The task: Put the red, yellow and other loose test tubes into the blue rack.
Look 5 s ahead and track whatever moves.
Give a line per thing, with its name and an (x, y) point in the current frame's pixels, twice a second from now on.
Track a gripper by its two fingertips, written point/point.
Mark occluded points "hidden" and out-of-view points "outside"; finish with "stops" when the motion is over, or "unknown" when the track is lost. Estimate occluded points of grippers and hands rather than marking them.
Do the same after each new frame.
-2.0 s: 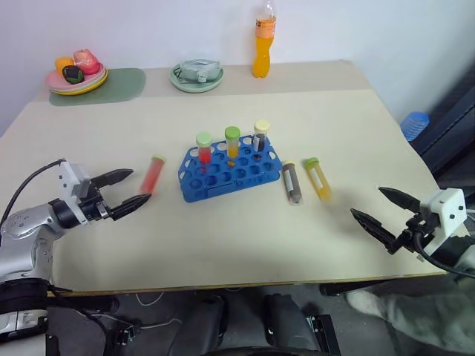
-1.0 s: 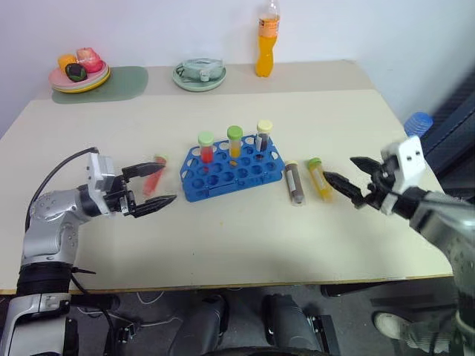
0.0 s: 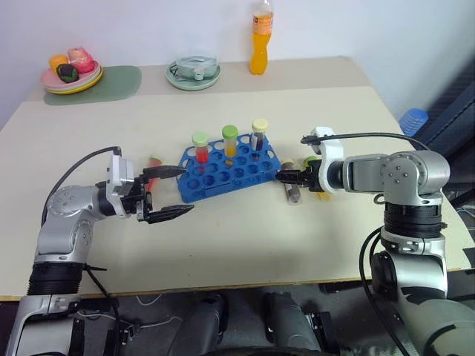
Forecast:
dark liquid test tube with cream cap: (292, 182) (289, 182) (287, 182) (290, 182) (288, 173) (284, 155) (278, 136) (268, 136) (259, 144) (262, 147) (264, 150)
right gripper: (275, 176)/(294, 174) (268, 178)/(288, 175) (271, 178)/(284, 173) (278, 177)/(287, 173) (277, 168)/(286, 164) (274, 150)/(284, 146) (268, 128)/(283, 126) (260, 127)/(277, 126) (251, 135)/(267, 133) (253, 138)/(270, 136) (255, 140)/(272, 138)

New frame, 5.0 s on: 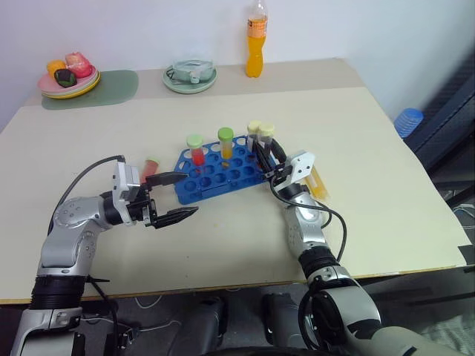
yellow liquid test tube with green cap: (318, 179) (318, 179) (318, 179) (318, 179) (318, 179) (325, 175) (322, 205) (267, 188) (224, 154) (228, 153) (231, 154)
left gripper: (189, 175)/(199, 208) (190, 176)/(200, 208) (197, 177)/(209, 209) (204, 177)/(211, 211) (205, 182)/(212, 215) (203, 188)/(212, 220) (202, 184)/(211, 217) (193, 179)/(203, 209) (182, 177)/(193, 203) (179, 175)/(192, 203) (179, 174)/(192, 202)
right gripper: (255, 140)/(272, 138) (254, 146)/(284, 131) (286, 170)/(314, 152) (307, 166)/(325, 163) (299, 166)/(315, 161) (311, 171)/(321, 162) (305, 204)/(313, 191) (252, 185)/(264, 172) (212, 147)/(230, 139) (216, 146)/(233, 138) (220, 146)/(237, 139)

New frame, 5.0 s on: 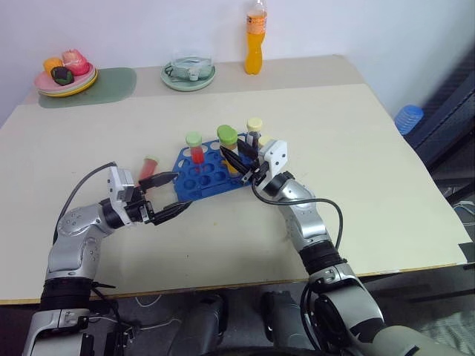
yellow liquid test tube with green cap: (231, 154) (235, 159) (236, 165) (241, 165) stops
red liquid test tube with pale green cap: (151, 175) (151, 175) (151, 175) (151, 175) (151, 175) (151, 175) (152, 175) (152, 161) (177, 160) (202, 160) (213, 162)
left gripper: (179, 174)/(192, 202) (179, 176)/(192, 203) (165, 156)/(186, 174) (133, 136)/(163, 137) (142, 146)/(159, 152) (149, 158)/(165, 165) (151, 167)/(165, 167) (156, 153)/(162, 155) (178, 152)/(187, 156) (200, 151)/(212, 157) (209, 154)/(224, 160)
right gripper: (220, 146)/(237, 139) (215, 155)/(240, 142) (222, 165)/(246, 141) (276, 191)/(298, 163) (278, 191)/(300, 157) (279, 186)/(303, 154) (281, 193)/(306, 162) (282, 193)/(305, 162) (290, 196)/(314, 166) (299, 200)/(322, 170) (304, 202)/(328, 173)

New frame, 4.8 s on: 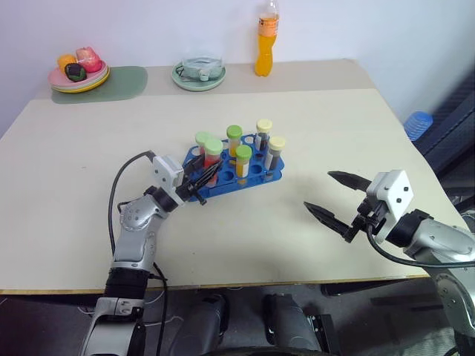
dark liquid test tube with cream cap: (272, 157) (272, 157) (272, 157) (268, 154) (242, 157) (206, 165) (209, 164) (208, 164) (212, 164) (232, 164) (243, 164)
yellow liquid test tube with green cap: (241, 165) (241, 165) (241, 165) (237, 160) (214, 155) (183, 150) (188, 149) (187, 149) (191, 150) (208, 152) (214, 156)
red liquid test tube with pale green cap: (212, 162) (214, 164) (215, 165) (207, 163) (185, 152) (160, 136) (163, 136) (163, 136) (166, 136) (181, 141) (186, 150)
blue test tube rack: (229, 169) (229, 169) (229, 169) (227, 167) (214, 162) (196, 156) (198, 155) (198, 155) (201, 155) (213, 157) (216, 160)
red liquid test tube with pale green cap: (201, 152) (201, 152) (201, 152) (199, 148) (191, 136) (179, 122) (182, 122) (181, 122) (184, 122) (195, 126) (196, 131)
yellow liquid test tube with green cap: (229, 145) (229, 145) (229, 145) (228, 142) (217, 137) (200, 134) (203, 134) (202, 133) (206, 133) (218, 135) (222, 138)
dark liquid test tube with cream cap: (257, 139) (257, 139) (257, 139) (256, 137) (243, 141) (223, 147) (226, 146) (225, 146) (229, 146) (245, 145) (250, 144)
left gripper: (209, 153)/(223, 159) (210, 155)/(225, 161) (212, 157)/(227, 162) (195, 153)/(218, 164) (165, 148)/(190, 157) (142, 145)/(170, 152) (149, 142)/(179, 150) (151, 137)/(180, 145) (155, 139)/(184, 147) (171, 145)/(201, 157) (179, 152)/(206, 167)
right gripper: (304, 202)/(327, 173) (305, 202)/(330, 173) (307, 202)/(332, 173) (307, 194)/(334, 169) (305, 186)/(334, 165) (302, 184)/(331, 167) (300, 185)/(329, 167) (300, 184)/(329, 166) (301, 185)/(330, 167) (304, 186)/(334, 169) (305, 190)/(334, 172)

